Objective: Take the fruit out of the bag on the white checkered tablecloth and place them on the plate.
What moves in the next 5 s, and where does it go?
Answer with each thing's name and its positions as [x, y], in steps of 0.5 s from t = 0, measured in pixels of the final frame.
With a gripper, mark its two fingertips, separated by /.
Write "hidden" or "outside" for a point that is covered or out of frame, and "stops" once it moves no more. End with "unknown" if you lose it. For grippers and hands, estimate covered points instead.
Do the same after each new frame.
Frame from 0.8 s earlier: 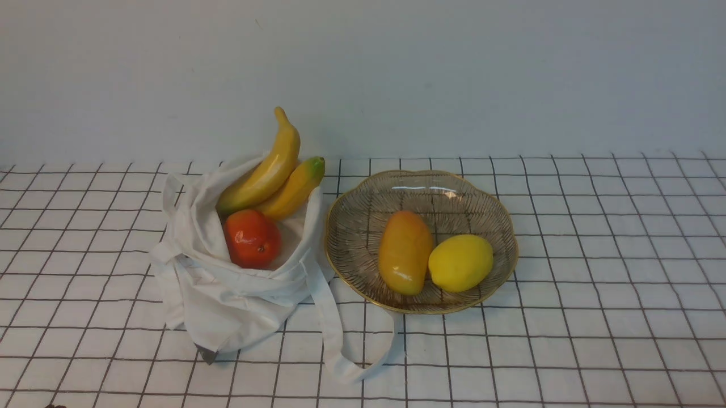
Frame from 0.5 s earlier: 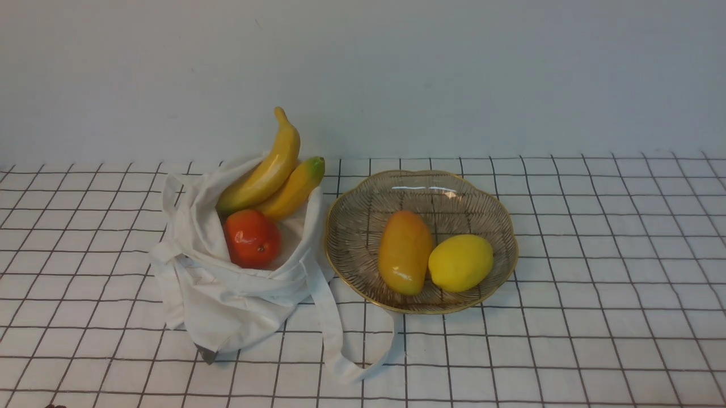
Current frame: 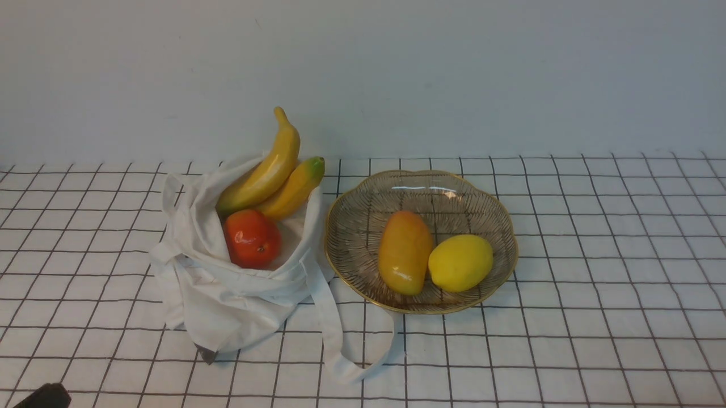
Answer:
red tomato: [252, 239] [252, 239] [252, 239] [252, 239] [252, 239] [252, 235] [299, 225] [368, 223] stops
orange mango: [405, 252] [405, 252] [405, 252] [405, 252] [405, 252] [405, 252] [405, 252] [407, 251] [414, 249] [419, 249] [422, 250]
yellow lemon: [461, 263] [461, 263] [461, 263] [461, 263] [461, 263] [461, 263] [461, 263] [462, 263] [468, 261] [476, 255] [475, 257]
robot's left gripper: [60, 404]/[60, 404] outside [196, 207]/[196, 207] [259, 211]/[259, 211] [237, 212]/[274, 226] [224, 227]/[264, 245] [249, 176]/[296, 193] [348, 209]/[385, 238] [335, 191]/[386, 217] outside outside

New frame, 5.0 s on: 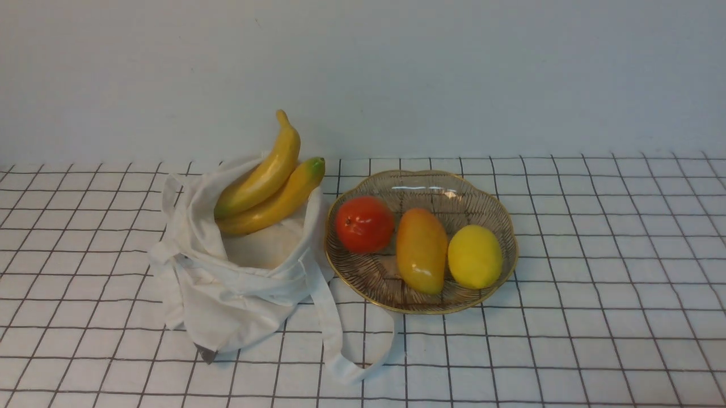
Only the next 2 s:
robot's left gripper: outside outside [53, 355]/[53, 355] outside outside

